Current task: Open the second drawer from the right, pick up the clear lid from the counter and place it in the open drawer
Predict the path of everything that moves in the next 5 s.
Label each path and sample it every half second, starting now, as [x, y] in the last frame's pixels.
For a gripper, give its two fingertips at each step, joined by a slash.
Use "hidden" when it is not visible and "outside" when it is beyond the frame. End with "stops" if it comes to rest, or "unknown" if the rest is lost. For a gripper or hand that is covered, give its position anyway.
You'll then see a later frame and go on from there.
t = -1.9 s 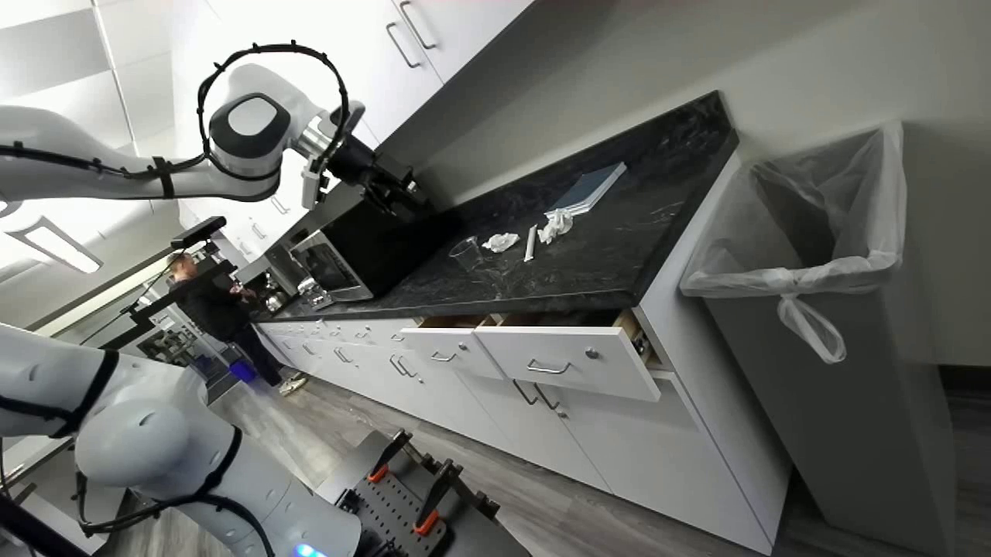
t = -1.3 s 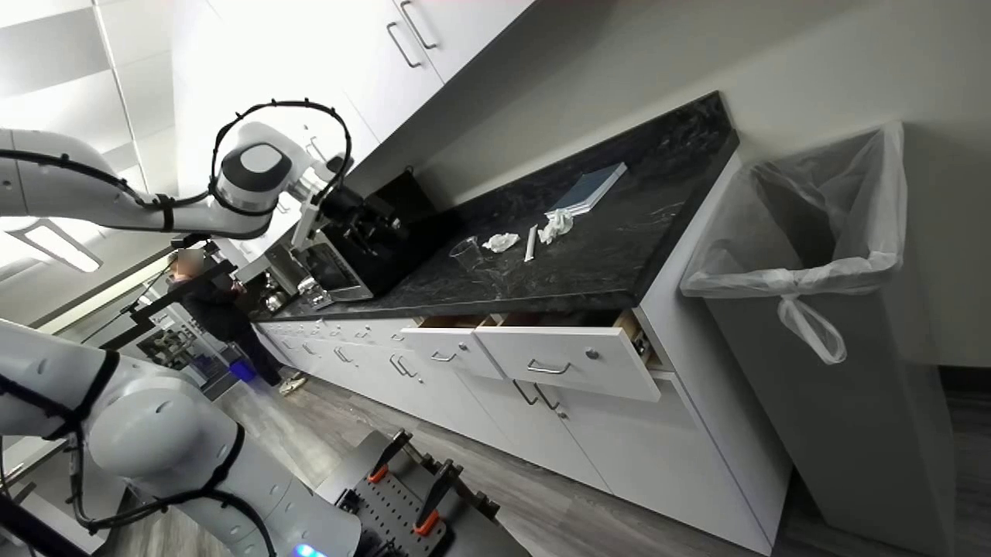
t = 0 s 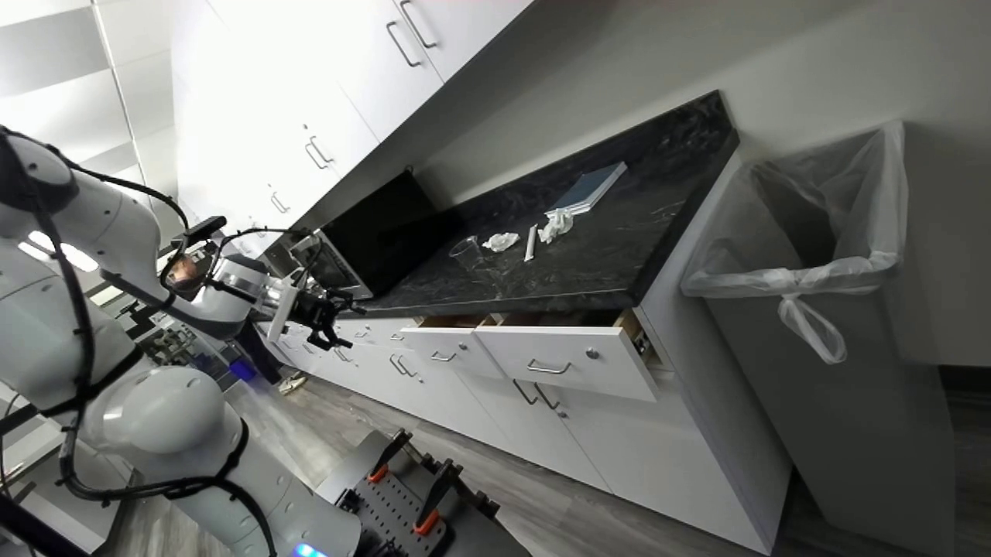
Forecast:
white-fronted wooden drawer: [454, 344] [454, 344] [454, 344] [454, 344] [454, 344] [454, 344] [454, 344] [454, 344] [454, 344] [449, 348] [437, 360]
gripper: [365, 314]/[352, 344] [380, 337]/[373, 369] [379, 337]/[373, 368] [394, 362]/[396, 391] [414, 359]/[422, 384] [417, 352]/[427, 376] [432, 345]/[444, 369] [435, 347]/[446, 367] [437, 351]/[441, 358] [434, 358]/[436, 361] [412, 382]/[414, 386]

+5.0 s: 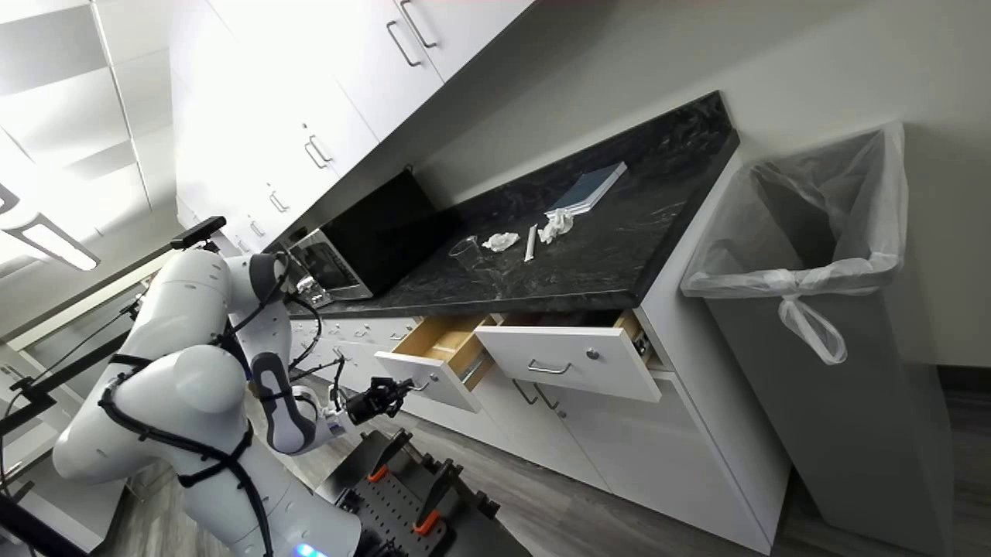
white-fronted wooden drawer: [437, 360] [420, 376] stops
gripper: [412, 382]/[414, 386] [382, 416]/[383, 420] [366, 412]/[370, 424] [322, 380]/[325, 405] [324, 335]/[331, 357] [333, 324]/[341, 343] [363, 262]/[371, 275] [387, 244]/[392, 254] [400, 234]/[403, 240] [446, 223]/[438, 222] [456, 250]/[443, 246]

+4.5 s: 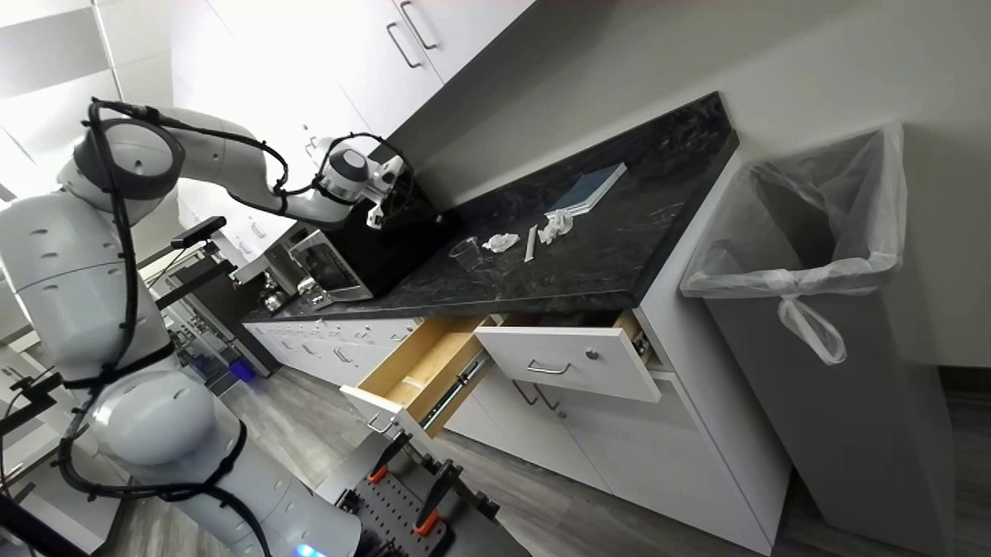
clear plastic lid: [466, 254] [466, 254] [466, 254] [466, 254] [465, 254] [459, 253] [428, 255] [377, 291] [385, 324] [413, 340] [430, 347]
gripper: [448, 224]/[439, 223] [457, 251]/[444, 247] [466, 248]/[454, 244] [475, 255]/[465, 250] [474, 259]/[470, 257] [467, 255]/[467, 255] [434, 253]/[433, 253] [370, 290]/[370, 291] [380, 322]/[381, 322] [412, 345]/[413, 346] [428, 340]/[431, 343]

